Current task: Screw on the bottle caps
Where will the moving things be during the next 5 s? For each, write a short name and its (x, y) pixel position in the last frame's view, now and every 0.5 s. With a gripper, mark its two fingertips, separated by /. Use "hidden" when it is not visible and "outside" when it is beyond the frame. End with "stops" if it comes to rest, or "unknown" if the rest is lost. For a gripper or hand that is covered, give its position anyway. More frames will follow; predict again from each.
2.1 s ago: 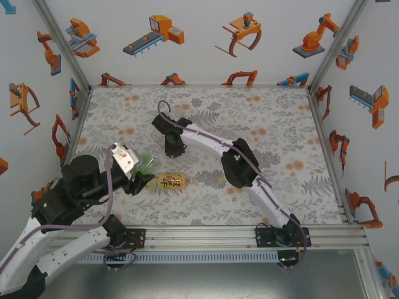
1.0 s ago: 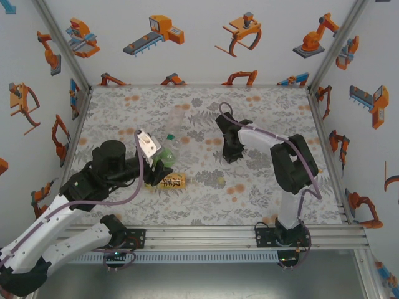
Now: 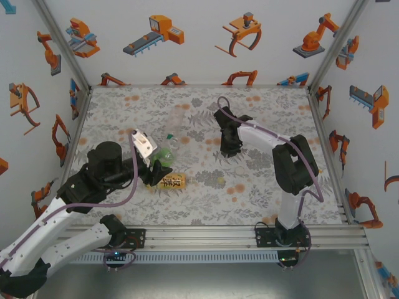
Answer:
white bottle cap: (226, 161) (226, 160) (222, 158) (218, 157) stops
robot's right gripper: (226, 147)/(229, 147) (225, 148)/(230, 149) (219, 146)/(226, 146) (213, 146)/(221, 147) (213, 147)/(221, 147) (213, 146)/(222, 146) (214, 146)/(222, 147) stops

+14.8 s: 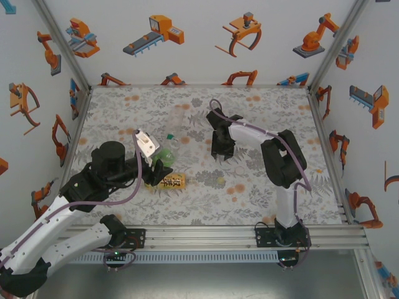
robot's right gripper: (217, 149)/(225, 150) (217, 147)/(227, 148) (218, 148)/(227, 149) (219, 150)/(228, 151) (221, 151)/(225, 151) (220, 148)/(225, 151) (227, 148)/(233, 152) (222, 141)/(232, 144) (217, 146)/(226, 147) stops

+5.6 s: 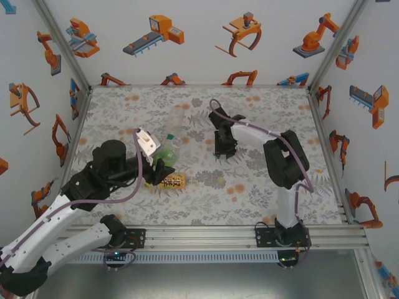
clear bottle with green label: (163, 159) (169, 172) (174, 179) (176, 182) (176, 182) (176, 182) (177, 182) (177, 182) (178, 183) (177, 182) (176, 179)
white bottle cap: (222, 158) (217, 152) (209, 162) (206, 169) (207, 171) (206, 172) (203, 173) (202, 175) (202, 176) (201, 174) (199, 170)
robot's left gripper: (167, 150)/(176, 161) (177, 165)/(181, 178) (184, 170)/(185, 185) (187, 174)/(187, 189) (187, 174)/(187, 189) (186, 173)/(186, 188) (187, 173)/(187, 188) (188, 174)/(187, 189) (189, 176)/(189, 190) (189, 174)/(189, 189) (186, 165)/(188, 179)
robot's right gripper: (219, 148)/(226, 148) (214, 133)/(220, 131) (206, 159)/(207, 150) (202, 169)/(202, 159) (203, 171)/(202, 161) (206, 173)/(205, 162) (199, 175)/(198, 164) (200, 177)/(199, 165) (199, 178)/(198, 167) (199, 175)/(198, 164) (199, 149)/(204, 150)

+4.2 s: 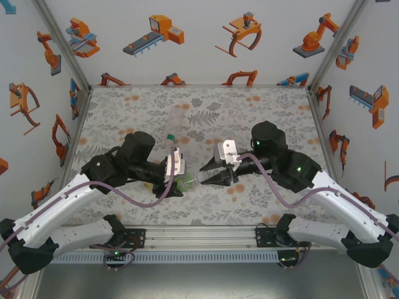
white bottle cap: (202, 176) (200, 172) (199, 168) (202, 173) (204, 175) (204, 175) (204, 174) (202, 171) (200, 168) (200, 168) (202, 170)
robot's left gripper: (189, 176)/(188, 191) (188, 170)/(189, 185) (187, 164)/(189, 179) (191, 169)/(192, 183) (192, 172)/(192, 187) (193, 172)/(192, 187) (193, 172)/(192, 187) (191, 170)/(191, 185) (187, 168)/(188, 182) (192, 167)/(193, 182) (193, 169)/(193, 183)
robot's right gripper: (199, 179)/(197, 168) (197, 163)/(200, 155) (204, 149)/(209, 154) (208, 140)/(218, 142) (204, 171)/(206, 152) (201, 180)/(200, 164) (200, 177)/(200, 164) (199, 162)/(203, 155) (203, 153)/(208, 158) (201, 147)/(211, 141) (199, 171)/(200, 155)

